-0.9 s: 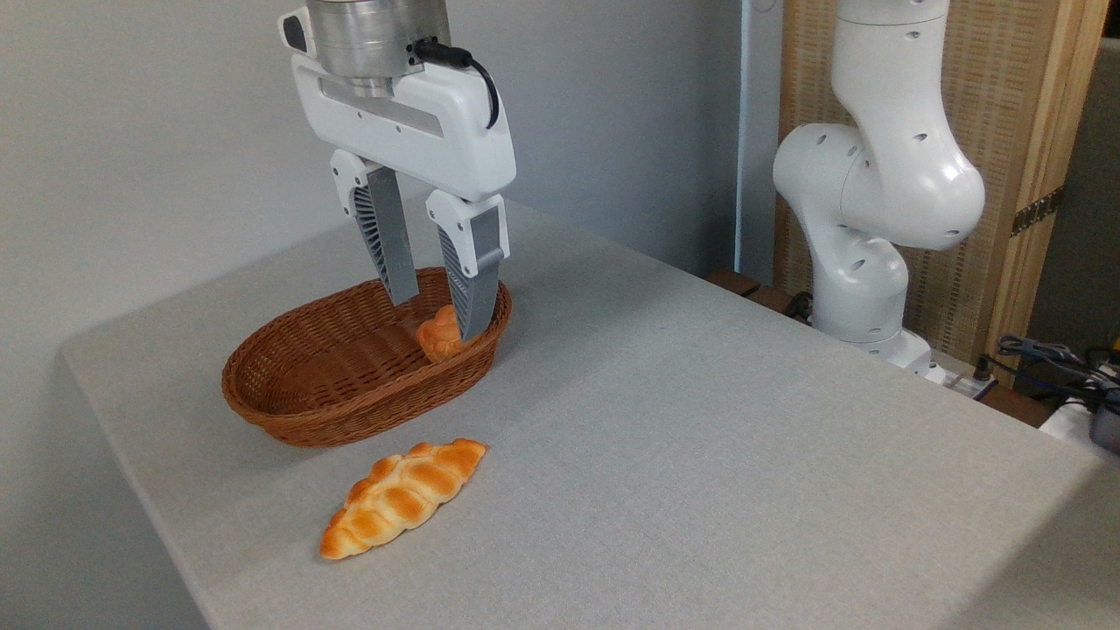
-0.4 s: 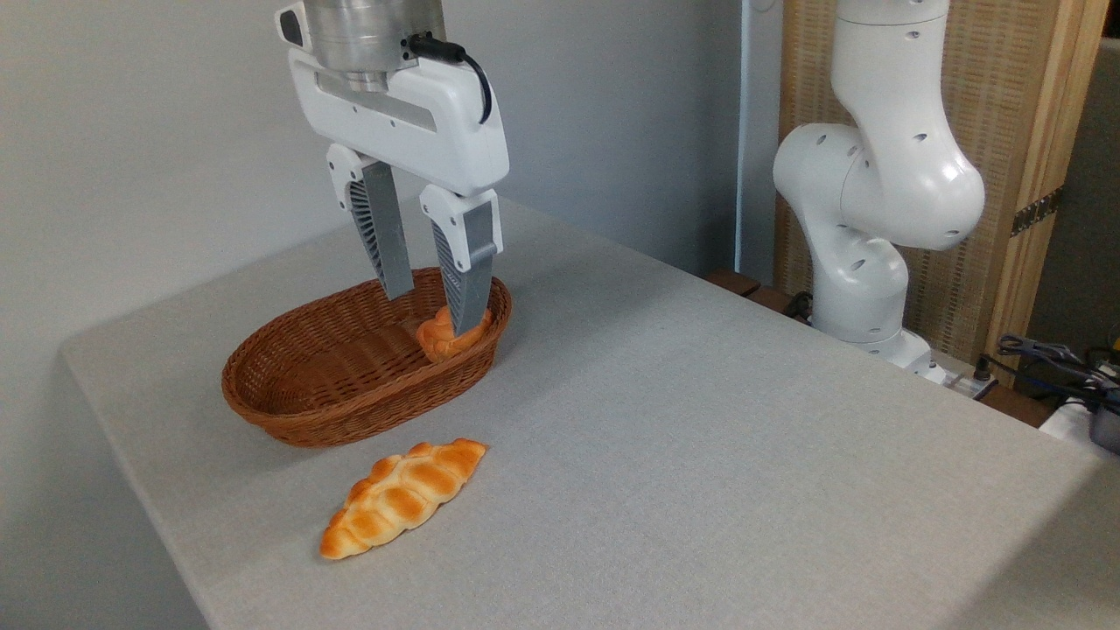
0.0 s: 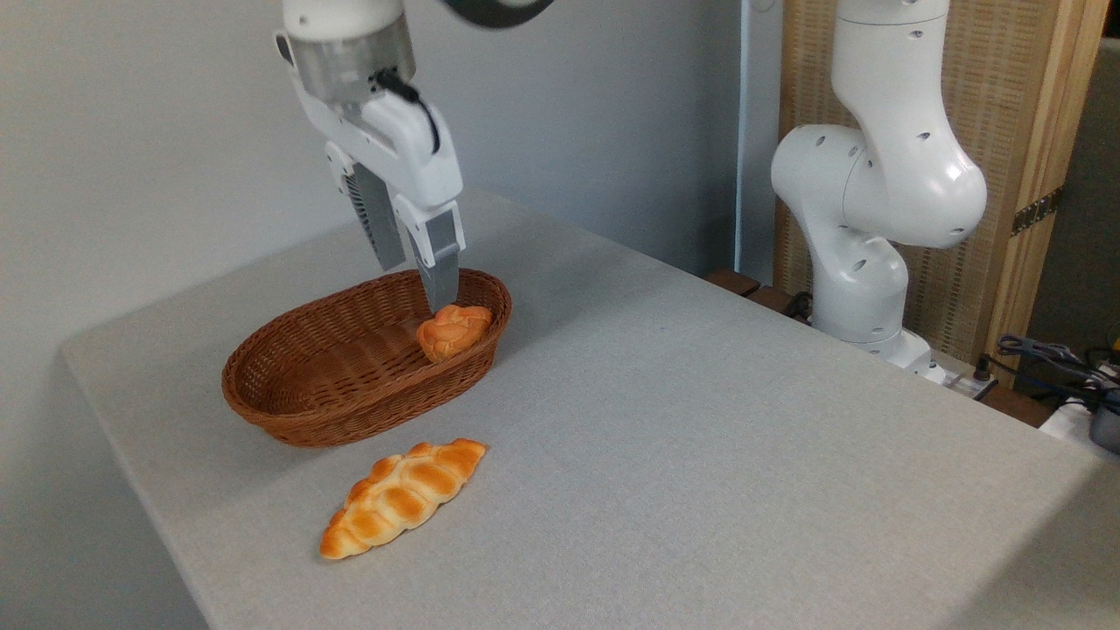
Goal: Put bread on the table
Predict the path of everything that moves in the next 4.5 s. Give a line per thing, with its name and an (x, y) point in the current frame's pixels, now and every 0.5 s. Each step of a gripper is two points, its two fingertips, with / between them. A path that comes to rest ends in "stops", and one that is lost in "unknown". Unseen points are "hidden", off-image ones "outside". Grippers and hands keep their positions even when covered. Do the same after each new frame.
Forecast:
round orange bread roll: (455, 334) (455, 334) (435, 327) (415, 319) (419, 322) (518, 369) (542, 384) (548, 392) stops
robot gripper: (392, 268)/(443, 311) (436, 294)/(462, 326) (420, 296)/(442, 321) (403, 298)/(422, 317) (409, 308)/(424, 322) (501, 350)/(516, 367) (522, 364)/(541, 388) (525, 371)/(550, 403) (430, 306)/(473, 343) (396, 278)/(455, 317)

